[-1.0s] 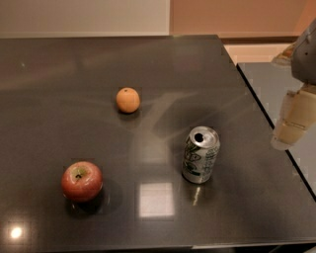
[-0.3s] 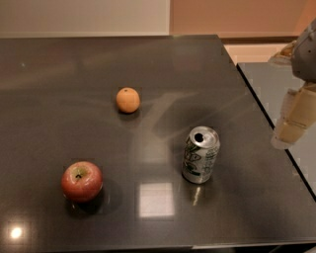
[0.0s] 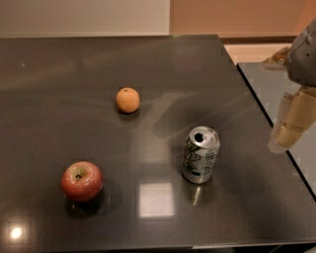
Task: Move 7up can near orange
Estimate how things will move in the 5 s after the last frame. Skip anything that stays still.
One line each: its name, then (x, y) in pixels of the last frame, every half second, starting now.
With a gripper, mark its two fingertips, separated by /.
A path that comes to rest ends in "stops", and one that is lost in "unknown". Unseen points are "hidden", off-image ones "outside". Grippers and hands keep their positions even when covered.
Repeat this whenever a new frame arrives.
silver and green 7up can: (200, 155) (200, 155) (200, 155) (200, 155) (200, 155) (199, 152) (194, 142) (189, 126) (181, 104) (171, 87) (168, 82)
robot gripper: (262, 66)/(276, 149) (235, 77)/(258, 157) (212, 88)/(240, 166) (200, 93)/(227, 168) (192, 102)/(216, 168) (187, 112)/(207, 163) (186, 120)/(199, 149) (182, 103)/(193, 133) (178, 79)/(184, 108) (168, 65)/(171, 91) (166, 62)/(168, 85)

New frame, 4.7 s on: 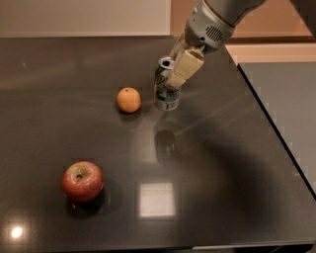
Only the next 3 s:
silver and green 7up can: (168, 84) (168, 82) (165, 84) (163, 85) (161, 85) (156, 84) (140, 81)
robot gripper: (165, 63)/(168, 86) (166, 62)/(168, 84) (163, 64)/(165, 85) (160, 66)/(162, 86) (159, 66)/(161, 87) (160, 63)/(161, 90) (164, 53)/(164, 96)

